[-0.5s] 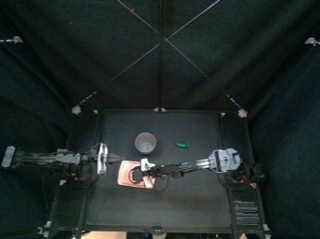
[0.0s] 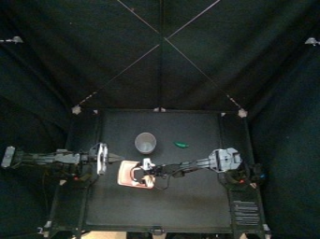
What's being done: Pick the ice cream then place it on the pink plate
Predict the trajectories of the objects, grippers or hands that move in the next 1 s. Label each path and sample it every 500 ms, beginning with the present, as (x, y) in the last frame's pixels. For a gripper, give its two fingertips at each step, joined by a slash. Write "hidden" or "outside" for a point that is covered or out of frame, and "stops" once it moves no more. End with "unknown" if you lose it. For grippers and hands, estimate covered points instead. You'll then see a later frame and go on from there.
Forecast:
right gripper: (133, 184)/(132, 167) (154, 169)/(152, 153) (188, 171)/(187, 156)

